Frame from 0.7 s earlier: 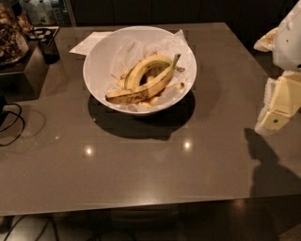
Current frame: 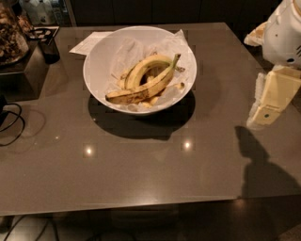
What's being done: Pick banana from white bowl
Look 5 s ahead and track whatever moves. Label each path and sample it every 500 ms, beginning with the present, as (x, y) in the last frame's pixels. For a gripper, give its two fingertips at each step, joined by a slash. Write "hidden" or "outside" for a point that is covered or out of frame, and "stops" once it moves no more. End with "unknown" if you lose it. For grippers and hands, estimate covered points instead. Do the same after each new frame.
white robot gripper with beige fingers: (252, 126)/(246, 42) (242, 120)/(232, 37) (231, 113)/(218, 33) (217, 105)/(201, 29) (197, 94)/(183, 34) (181, 86)/(169, 40) (171, 84)/(161, 48) (162, 83)/(155, 59) (159, 87)/(153, 65) (158, 91)/(152, 70) (158, 94)/(152, 74)

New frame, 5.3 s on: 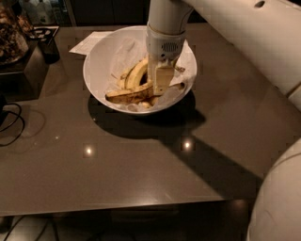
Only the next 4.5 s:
spotted yellow banana: (146, 88) (146, 88) (146, 88) (145, 88) (143, 87) (140, 82) (140, 77) (142, 75) (146, 74) (156, 77)
white robot gripper with beige fingers: (158, 95)/(152, 76) (159, 96)/(152, 78) (158, 96)/(153, 80) (158, 95)/(153, 82) (158, 93)/(153, 80) (156, 88)/(152, 75) (157, 83)/(153, 70) (160, 81)/(156, 68) (166, 81)/(162, 67) (177, 87)/(173, 72)

